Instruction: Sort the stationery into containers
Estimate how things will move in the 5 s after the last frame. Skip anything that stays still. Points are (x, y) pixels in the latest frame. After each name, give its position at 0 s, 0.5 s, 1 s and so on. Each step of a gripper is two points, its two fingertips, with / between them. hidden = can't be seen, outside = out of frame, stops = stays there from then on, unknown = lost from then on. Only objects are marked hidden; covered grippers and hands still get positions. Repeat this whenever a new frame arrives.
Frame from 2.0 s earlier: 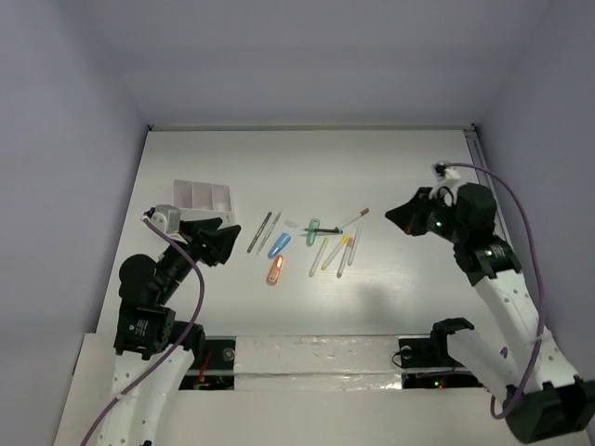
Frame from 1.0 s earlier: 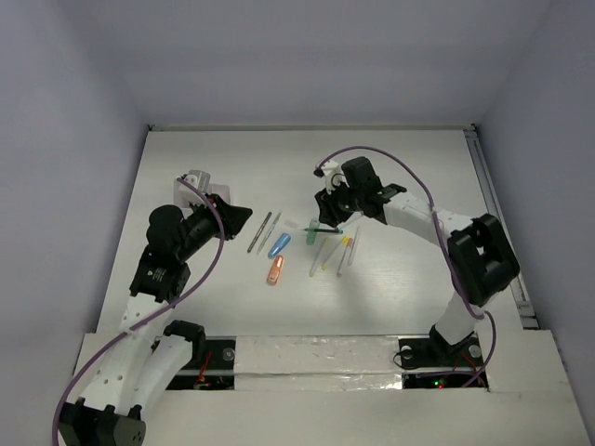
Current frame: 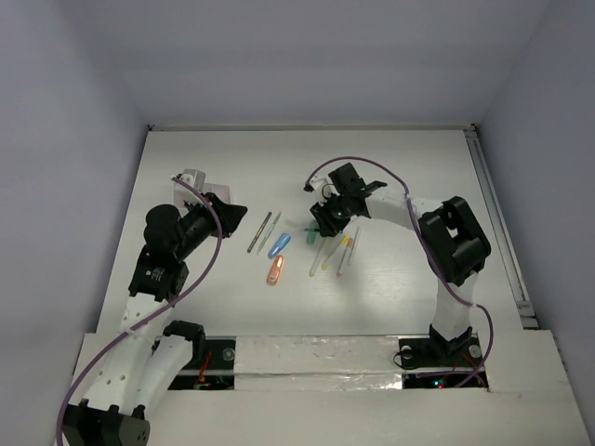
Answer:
green pen: (322, 230) (323, 231) (323, 231) (323, 229) (318, 214) (288, 200) (262, 208) (258, 199) (252, 200) (247, 202) (242, 203)
robot's left gripper: (241, 206)/(245, 206) (240, 205)/(245, 206) (240, 205)/(245, 206) (240, 205)/(245, 206) (242, 205)/(247, 206) (243, 205)/(254, 207) (247, 206)/(257, 208) (249, 207)/(257, 209) (253, 208)/(257, 209) (250, 210)/(253, 210) (243, 208)/(246, 209)
robot's right gripper: (321, 235)/(326, 229) (320, 232)/(322, 230) (319, 233)/(322, 229) (320, 231)/(320, 231) (318, 211)/(318, 210) (288, 193)/(289, 192) (261, 207)/(261, 207) (259, 194)/(259, 194) (250, 198)/(250, 198) (252, 200)/(252, 202) (290, 202)/(290, 202)

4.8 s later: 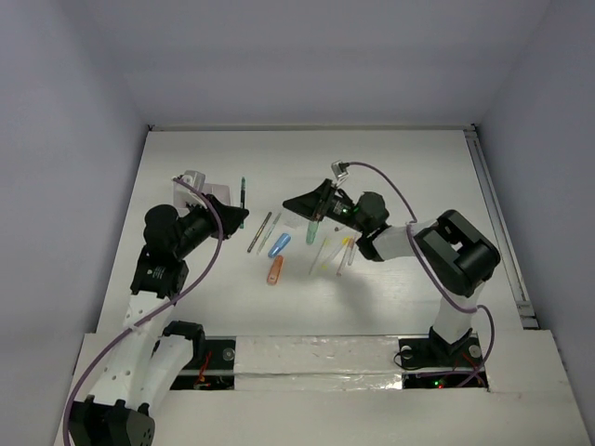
clear pen cap: (291, 224) (291, 224) (291, 224) hidden hidden hidden hidden (274, 166) (267, 166) (262, 163) (256, 166)
robot's right gripper: (283, 202)/(284, 203) (292, 192)/(299, 190) (292, 229)/(301, 222) (287, 227)/(296, 218) (291, 222)/(294, 219) (293, 218)/(295, 216) (286, 181)/(288, 181) (274, 162)/(276, 162) (266, 160)/(266, 161) (262, 158)/(263, 159) (255, 161)/(255, 162)

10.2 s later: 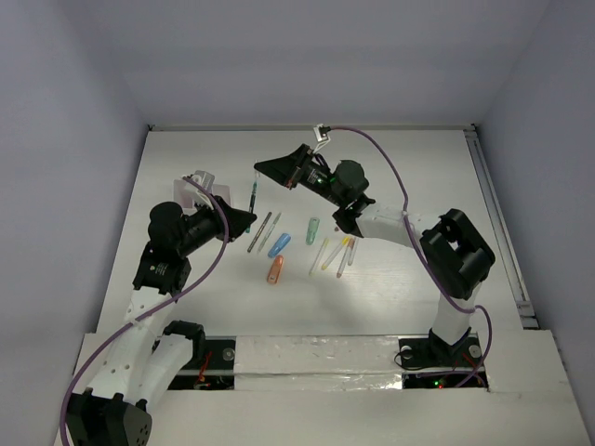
clear pen cap: (257, 170) (258, 168) (268, 160) (261, 167) (257, 172) (257, 170) (258, 170) (257, 172) (256, 174) stops
robot's right gripper: (257, 163)/(257, 163) (257, 163)/(257, 163) (266, 156)/(267, 156) (260, 162)/(261, 162) (256, 166)/(256, 166) (257, 163)/(257, 163) (257, 164)/(257, 164) (255, 168)/(256, 168) (254, 170)/(254, 170) (254, 172)/(255, 172) (251, 174)/(251, 174)

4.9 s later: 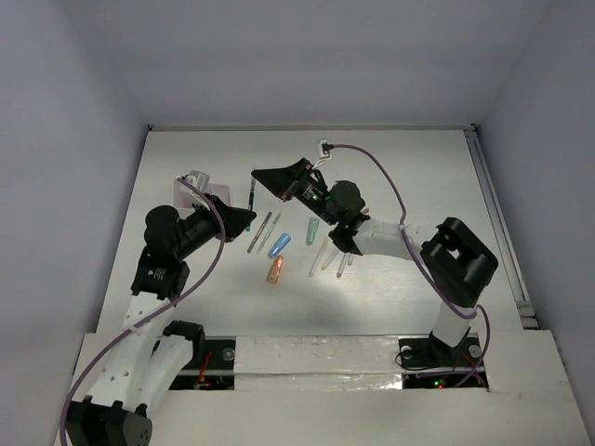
green pen: (251, 204) (250, 207) (249, 210) (249, 214) (247, 220) (246, 225) (246, 225) (246, 219) (238, 203) stops
clear pen cap: (254, 177) (253, 178) (252, 182) (253, 187) (248, 192) (246, 198) (246, 198) (242, 192) (232, 176) stops
robot's left gripper: (251, 211)/(254, 211) (250, 212)/(253, 213) (249, 216)/(252, 217) (249, 220)/(252, 221) (248, 223)/(251, 223) (247, 232)/(250, 233) (248, 234)/(250, 235) (249, 231)/(252, 232) (241, 208)/(244, 209) stops
robot's right gripper: (252, 173)/(252, 173) (251, 175)/(252, 175) (250, 181)/(252, 180) (251, 186)/(252, 185) (243, 192)/(244, 191) (246, 205)/(247, 204) (243, 208)/(244, 207) (248, 203)/(248, 203) (249, 233)/(255, 229) (247, 203)/(256, 195) (236, 199)/(241, 194)

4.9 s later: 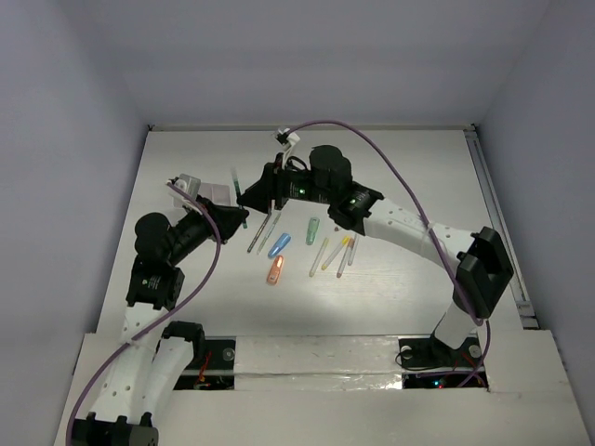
green pen: (240, 203) (237, 199) (231, 179) (224, 175) (220, 188) (221, 199) stops
clear pen cap: (234, 176) (232, 172) (230, 154) (224, 152) (218, 169) (218, 184) (227, 184) stops
robot's left gripper: (244, 208)/(247, 209) (244, 208)/(247, 209) (223, 205)/(239, 208) (219, 203)/(223, 204) (220, 204)/(223, 204) (220, 204)/(225, 204) (222, 201)/(225, 201) (258, 215)/(261, 215) (259, 219)/(267, 219) stops
robot's right gripper: (238, 200)/(244, 194) (236, 197)/(236, 197) (228, 170)/(228, 170) (219, 174)/(219, 174) (219, 182)/(219, 182) (213, 198)/(221, 195) (229, 189)/(232, 188) (309, 225)/(309, 225) (331, 246)/(331, 246) (325, 257)/(328, 256) (325, 257)/(327, 257)

